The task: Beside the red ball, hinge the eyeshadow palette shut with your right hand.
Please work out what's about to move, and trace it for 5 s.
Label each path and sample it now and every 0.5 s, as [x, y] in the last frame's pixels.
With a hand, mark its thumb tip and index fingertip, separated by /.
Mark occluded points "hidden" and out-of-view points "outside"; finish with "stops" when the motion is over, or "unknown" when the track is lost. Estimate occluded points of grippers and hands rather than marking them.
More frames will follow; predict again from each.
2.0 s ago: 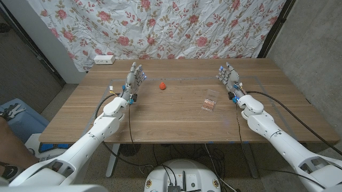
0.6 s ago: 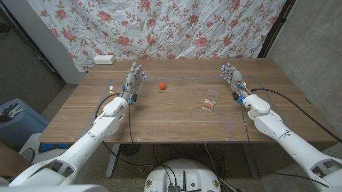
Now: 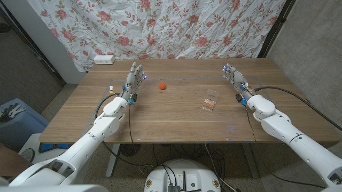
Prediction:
right robot hand: [228, 64]/[224, 67] [224, 66]/[223, 69] [220, 69]/[221, 72] [217, 73]/[220, 76] [215, 75]/[219, 79] [214, 77]/[219, 82] [212, 79]/[217, 84] [210, 82]/[215, 87] [207, 83]/[213, 89] stops

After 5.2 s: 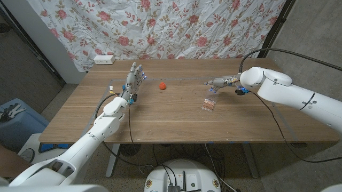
right robot hand: [204, 84]/[210, 90] [204, 84]/[210, 90] [204, 85]/[210, 90] [203, 86]/[209, 91] [201, 87]/[208, 92] [200, 89]/[207, 93] [199, 91]/[206, 95] [197, 93]/[205, 96] [196, 96]/[204, 98] [195, 99]/[203, 100] [195, 102]/[203, 101]

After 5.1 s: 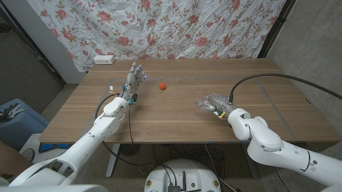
right robot hand: [195, 103]/[203, 101] [195, 106]/[203, 103] [196, 109]/[203, 105] [197, 111]/[203, 106] [197, 113]/[202, 107] [198, 114]/[202, 107] [198, 115]/[202, 108] [198, 115]/[202, 107] [198, 114]/[202, 107] [196, 110]/[202, 103] [196, 104]/[201, 98]

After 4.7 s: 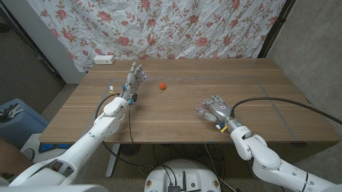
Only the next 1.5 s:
right robot hand: [196, 108]/[202, 102] [196, 102]/[201, 95] [198, 94]/[203, 89] [203, 87]/[206, 82]

